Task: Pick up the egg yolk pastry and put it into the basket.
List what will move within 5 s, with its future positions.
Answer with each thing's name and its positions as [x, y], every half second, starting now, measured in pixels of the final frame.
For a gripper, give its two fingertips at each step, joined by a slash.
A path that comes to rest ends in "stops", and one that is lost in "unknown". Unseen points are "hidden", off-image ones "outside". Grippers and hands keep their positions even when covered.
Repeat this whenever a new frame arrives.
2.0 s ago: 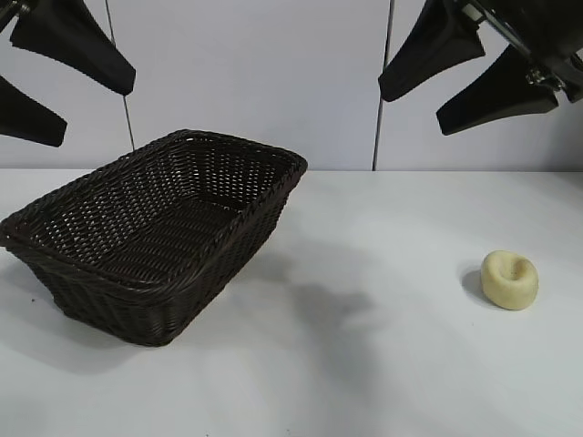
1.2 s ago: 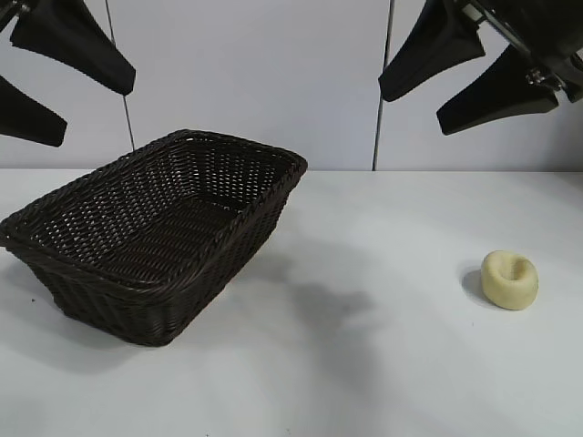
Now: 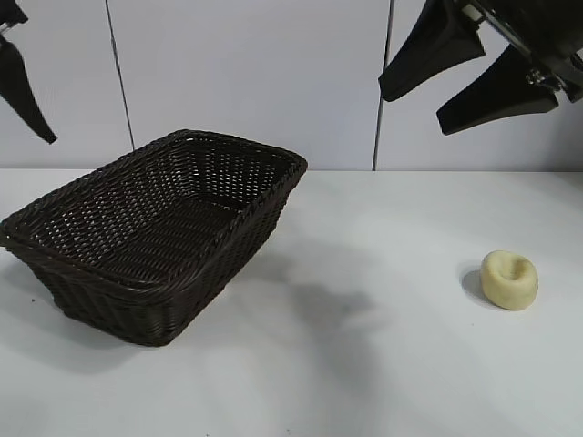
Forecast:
dark brown wicker basket: [157, 234] [157, 234] [157, 234] [157, 234] [162, 232] [179, 228] [207, 211] [239, 232] [242, 252] [247, 262] [246, 264]
left gripper: [54, 141]/[0, 217] [71, 144]/[0, 217] [101, 219]/[22, 292] [112, 253]/[50, 312] [93, 274]/[81, 287] [89, 264]/[78, 277] [87, 226]/[72, 235] [116, 230]/[102, 235] [124, 242]/[110, 245] [136, 231]/[115, 238] [144, 195]/[82, 211]

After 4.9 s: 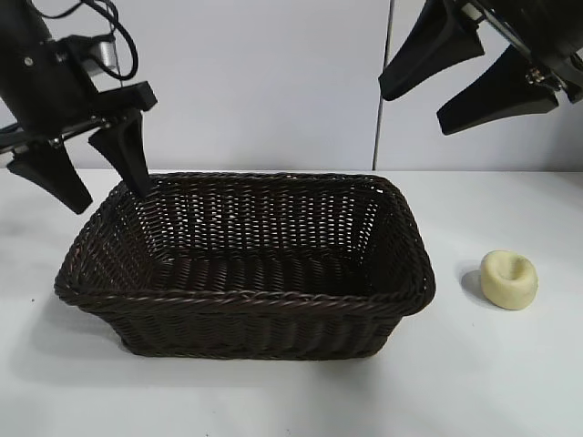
right gripper: [383, 96]/[441, 129] [383, 96]/[441, 129] [383, 96]/[441, 129] [383, 96]/[441, 130] [383, 98]/[441, 132] [383, 99]/[441, 134] [388, 105]/[448, 140] [438, 111]/[503, 140] [540, 114]/[581, 137] [520, 164]/[581, 189] [501, 227]/[563, 251]

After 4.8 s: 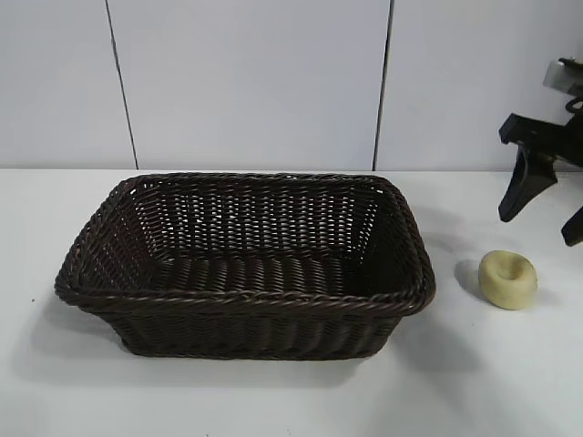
pale yellow egg yolk pastry: [508, 280] [508, 280] [509, 279] [516, 241] [516, 174] [430, 150] [312, 151] [284, 194] [283, 268] [281, 279] [279, 281]
right gripper: [504, 218]/[567, 243] [496, 245]/[555, 268] [501, 264]/[540, 278] [515, 226]/[530, 231] [512, 154]/[526, 159] [426, 129]/[440, 134] [307, 130]/[322, 133] [279, 176]/[293, 177] [270, 236]/[299, 239] [257, 216]/[310, 227] [343, 198]/[402, 198]

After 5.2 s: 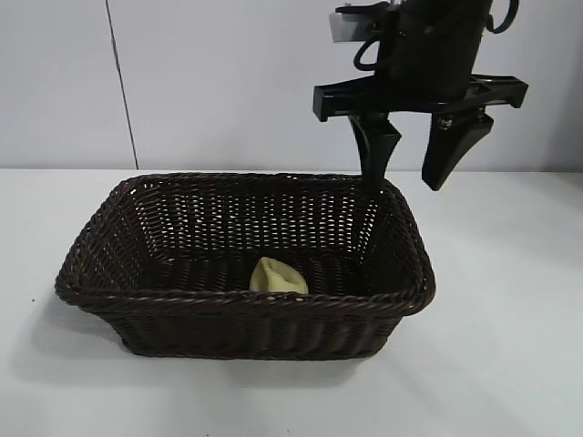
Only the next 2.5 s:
right gripper: [372, 192]/[433, 188] [509, 178]/[572, 178] outside outside outside outside

